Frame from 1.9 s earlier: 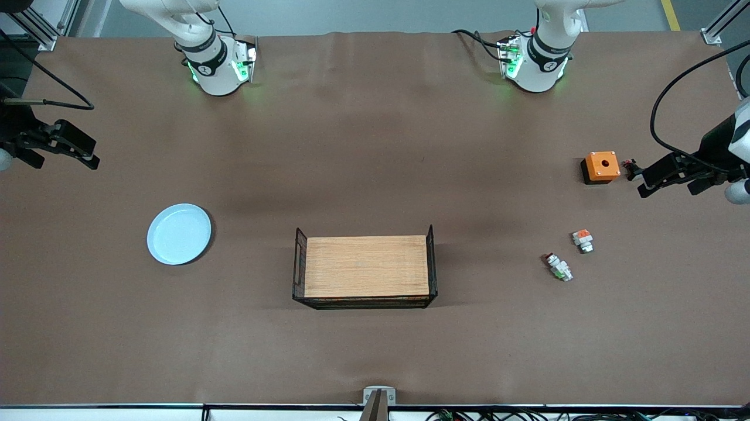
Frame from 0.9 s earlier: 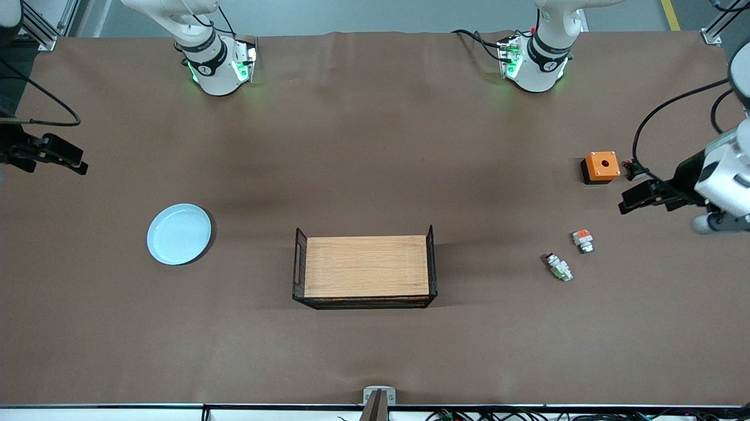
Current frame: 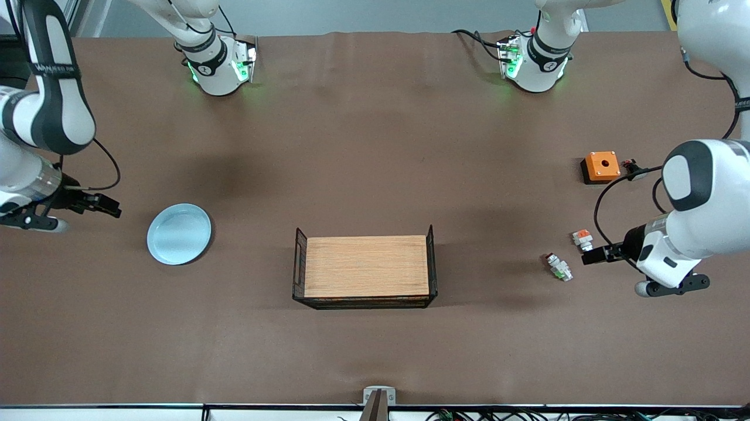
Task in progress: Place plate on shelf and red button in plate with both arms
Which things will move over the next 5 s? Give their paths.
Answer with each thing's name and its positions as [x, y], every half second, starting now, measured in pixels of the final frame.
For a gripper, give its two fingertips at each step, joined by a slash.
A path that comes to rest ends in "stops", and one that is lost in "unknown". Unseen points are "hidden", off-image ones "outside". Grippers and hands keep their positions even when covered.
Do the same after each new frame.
light blue plate: [179, 234] [179, 234] [179, 234] [180, 234] [181, 235] [182, 235] [182, 231] [185, 204] [240, 195] [295, 187] [343, 186]
red button with white-green body: [559, 267] [559, 267] [559, 267] [559, 267] [559, 267] [559, 267] [560, 267] [567, 270] [571, 270] [574, 270] [580, 269]
robot's left gripper: [584, 261]/[619, 255] [553, 273]/[582, 263] [554, 276]/[583, 265] [550, 272]/[578, 260] [546, 274]/[573, 262] [551, 272]/[564, 266] [553, 272]/[562, 267] [560, 275]/[569, 270] [563, 277]/[573, 272] [565, 279]/[575, 274] [576, 275]/[586, 270]
robot's right gripper: [84, 211]/[117, 215] [113, 230]/[143, 234] [126, 230]/[154, 233] [140, 230]/[155, 232] [147, 231]/[154, 232] [152, 233]/[153, 233] [150, 229]/[151, 229] [141, 193]/[142, 193] [196, 137]/[197, 138] [267, 123]/[268, 124] [332, 153]/[332, 154]

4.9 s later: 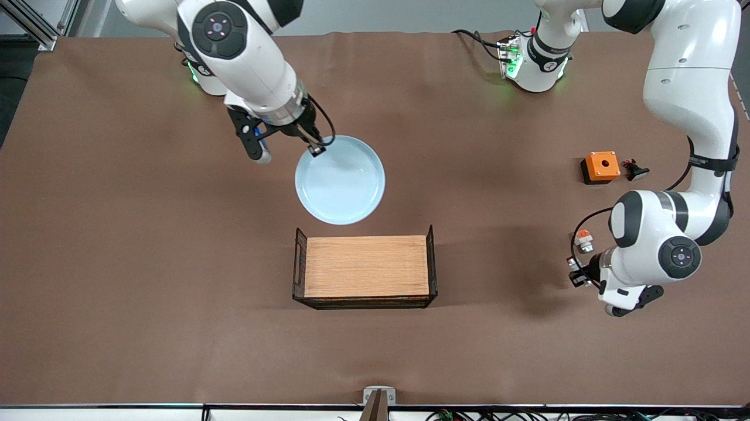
light blue plate: [340, 180] [358, 213] [362, 239] [360, 252] [363, 256] stops
red button with white-green body: [578, 270] [588, 264] [598, 262] [601, 260] [591, 258] [566, 257] [528, 257] [489, 255] [440, 256] [398, 255] [381, 259]
robot's left gripper: [574, 276]/[584, 270] [583, 272]/[593, 266] [595, 270]/[605, 263] [598, 267]/[609, 259] [595, 266]/[604, 257] [557, 267]/[565, 256] [528, 268]/[535, 256] [489, 268]/[495, 255] [440, 264]/[444, 251] [390, 265]/[395, 254] [381, 268]/[386, 257]
robot's right gripper: [322, 145]/[323, 146] [355, 179]/[356, 180] [354, 202]/[354, 203] [355, 216]/[355, 217] [359, 220]/[360, 222] [360, 217]/[361, 230] [341, 188]/[347, 223] [237, 142]/[258, 177] [131, 130]/[160, 154] [69, 138]/[105, 154] [50, 135]/[93, 146]

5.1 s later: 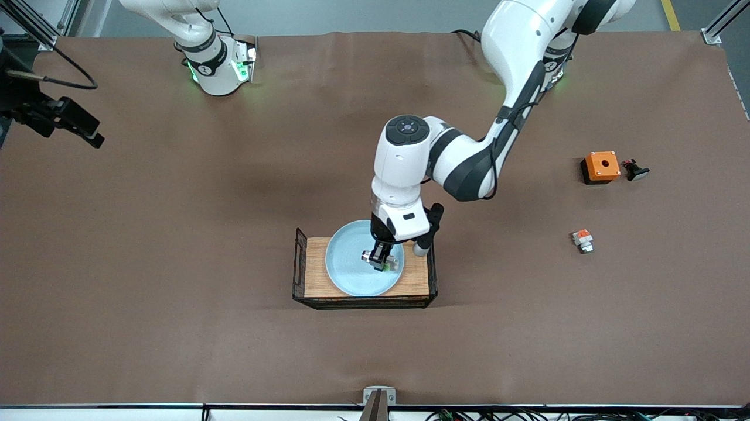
robot's left gripper: [378, 268]/[382, 258] [374, 268]/[379, 258] [372, 273]/[381, 255] [371, 275]/[386, 248] [389, 257]/[411, 229] [459, 249]/[489, 221] [540, 250]/[575, 224] [580, 242]/[622, 225] [584, 223]/[634, 214] [606, 226]/[659, 226] [610, 223]/[662, 226]
robot's right gripper: [54, 133]/[100, 143] [51, 143]/[100, 152] [42, 159]/[91, 167] [31, 161]/[84, 165] stops

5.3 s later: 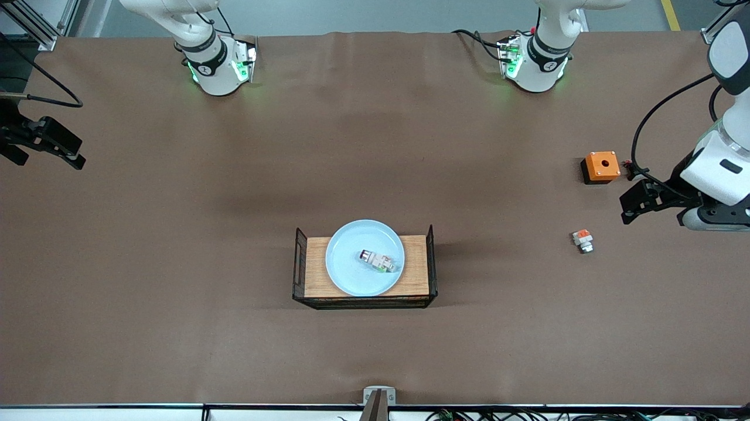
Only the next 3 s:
robot's left gripper: [625, 221]/[676, 222] [627, 205]/[675, 205] [630, 207]/[678, 205] [639, 216]/[690, 215] [632, 229]/[680, 227] [625, 203]/[671, 199] [621, 185]/[666, 181]

